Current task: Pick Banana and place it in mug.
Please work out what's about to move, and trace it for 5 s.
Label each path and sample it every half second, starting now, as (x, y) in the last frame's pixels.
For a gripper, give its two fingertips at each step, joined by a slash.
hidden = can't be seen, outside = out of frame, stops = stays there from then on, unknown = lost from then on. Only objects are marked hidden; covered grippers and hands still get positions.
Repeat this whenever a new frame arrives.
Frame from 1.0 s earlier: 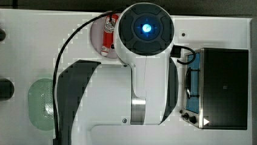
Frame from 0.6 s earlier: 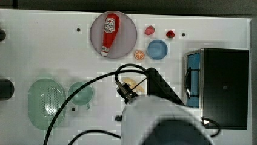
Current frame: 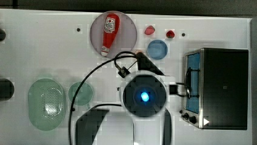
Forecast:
yellow peeled banana: hidden (133, 85) (133, 85) (133, 85) (133, 87) (135, 88) (139, 85) (134, 89) hidden (91, 93) (77, 96)
robot gripper: (138, 81)/(138, 101) (138, 73)/(139, 91) (133, 74)/(140, 88) (133, 78)/(140, 91) (132, 83)/(136, 90) (134, 85)/(138, 91) (138, 82)/(141, 88) (134, 86)/(135, 93) (119, 88)/(119, 95) (93, 93)/(91, 99) (78, 95)/(76, 102)

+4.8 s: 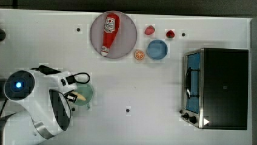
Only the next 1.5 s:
yellow peeled banana: (76, 96) (79, 96) (81, 96) (83, 97)
robot gripper: (77, 95)/(74, 102) (80, 95)/(77, 102) (83, 95)/(80, 102) (86, 95)/(83, 103)

